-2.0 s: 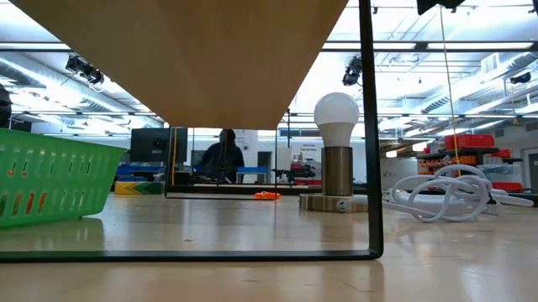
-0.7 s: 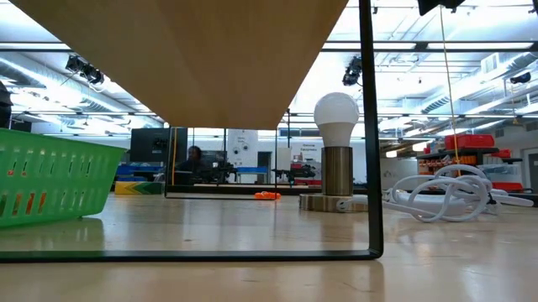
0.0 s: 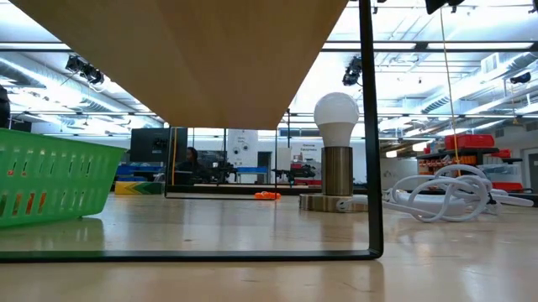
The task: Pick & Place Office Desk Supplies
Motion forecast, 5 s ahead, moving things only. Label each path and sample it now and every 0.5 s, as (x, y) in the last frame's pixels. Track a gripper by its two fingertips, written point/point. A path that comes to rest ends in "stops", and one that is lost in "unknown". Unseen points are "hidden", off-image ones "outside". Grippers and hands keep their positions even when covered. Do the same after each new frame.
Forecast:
purple-handled scissors: hidden hidden hidden (15, 50) hidden (30, 147) (60, 177) (66, 183) stops
robot's left gripper: outside outside (82, 21)/(80, 20) (8, 71)/(4, 69) outside (1, 121)/outside outside outside (123, 28)/(98, 6) (138, 79)/(131, 65) (146, 104)/(148, 92)
robot's right gripper: outside outside outside outside outside outside outside outside outside/(292, 3) (331, 72)/(327, 77) (340, 100)/(344, 104)

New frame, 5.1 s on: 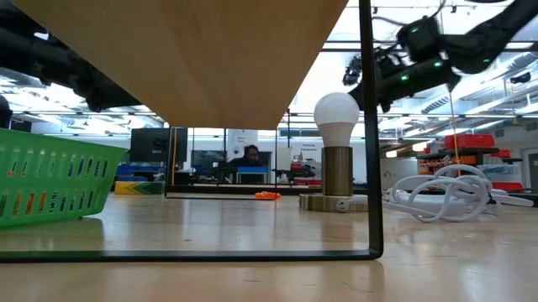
robot's right gripper: (336, 102)/(341, 107) (300, 145)/(303, 151) (284, 160)/(286, 166) (286, 166)/(286, 166) (283, 166)/(283, 166) (270, 179)/(270, 179) (270, 188)/(270, 188) (266, 182)/(266, 182) (273, 186)/(273, 186) (281, 189)/(281, 189) (274, 173)/(274, 173)

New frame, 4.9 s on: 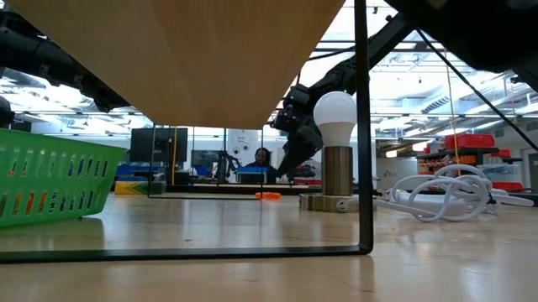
robot's left gripper: (154, 105)/(154, 94) (154, 105)/(154, 93) (154, 106)/(155, 94) (155, 106)/(154, 92) (154, 106)/(153, 92) (153, 107)/(151, 92) (153, 106)/(150, 91) (152, 78)/(153, 67) (151, 69)/(153, 61) (155, 37)/(158, 29) (156, 34)/(158, 26)
robot's right gripper: (274, 173)/(274, 173) (268, 173)/(268, 173) (275, 175)/(275, 175) (291, 186)/(291, 186) (286, 186)/(280, 183) (280, 185)/(273, 182) (285, 186)/(279, 184) (289, 159)/(287, 157) (293, 122)/(292, 122) (322, 38)/(322, 38) (348, 83)/(348, 83)

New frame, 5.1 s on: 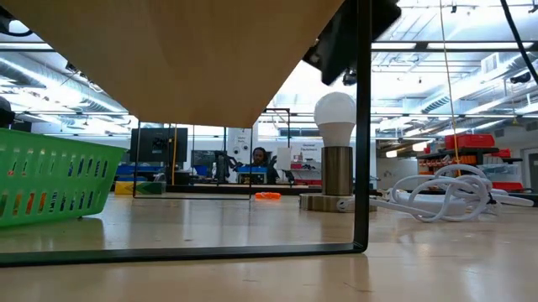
wooden shelf with black metal legs: (184, 80) (152, 80) (119, 80) (116, 80) stops
robot's right gripper: (334, 79)/(334, 79) (281, 46)/(281, 46) (235, 62)/(235, 62) (285, 91)/(285, 91) (292, 109)/(291, 111) (281, 166)/(281, 168) (277, 191)/(277, 192) (270, 189)/(270, 190) (271, 190)/(271, 190) (283, 178)/(282, 179) (289, 180)/(283, 180)

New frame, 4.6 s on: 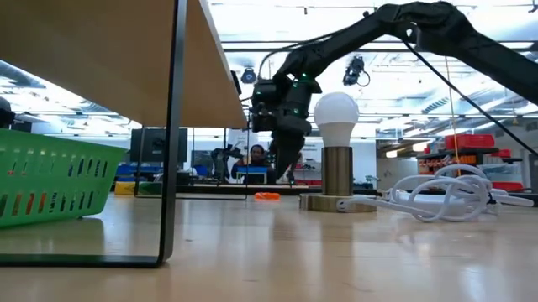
robot's right gripper: (278, 174)/(275, 177) (291, 178)/(285, 177) (289, 181)/(282, 182) (266, 134)/(262, 144) (277, 169)/(277, 171) (293, 197)/(287, 195) (289, 195)/(281, 192) (290, 190)/(284, 188) (270, 161)/(270, 161) (268, 169)/(268, 169) (298, 182)/(298, 182)

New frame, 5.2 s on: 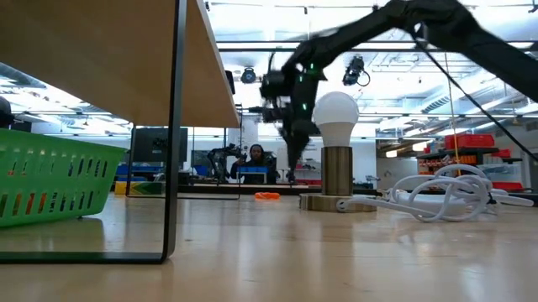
robot's left gripper: (166, 54)/(165, 45) (156, 67)/(160, 65) (140, 88)/(145, 86) (139, 70)/(143, 66) (139, 86)/(145, 83) (168, 50)/(168, 50) (195, 33)/(195, 33) (225, 58)/(225, 58) (276, 111)/(276, 111) (296, 141)/(296, 141) (289, 161)/(289, 161)
robot's right gripper: (289, 167)/(289, 167) (259, 45)/(259, 45) (296, 51)/(296, 51) (328, 71)/(325, 72) (364, 91)/(351, 92) (355, 96)/(352, 96) (387, 149)/(386, 149) (369, 107)/(369, 107) (398, 83)/(398, 83) (408, 84)/(408, 84) (411, 85)/(411, 85)

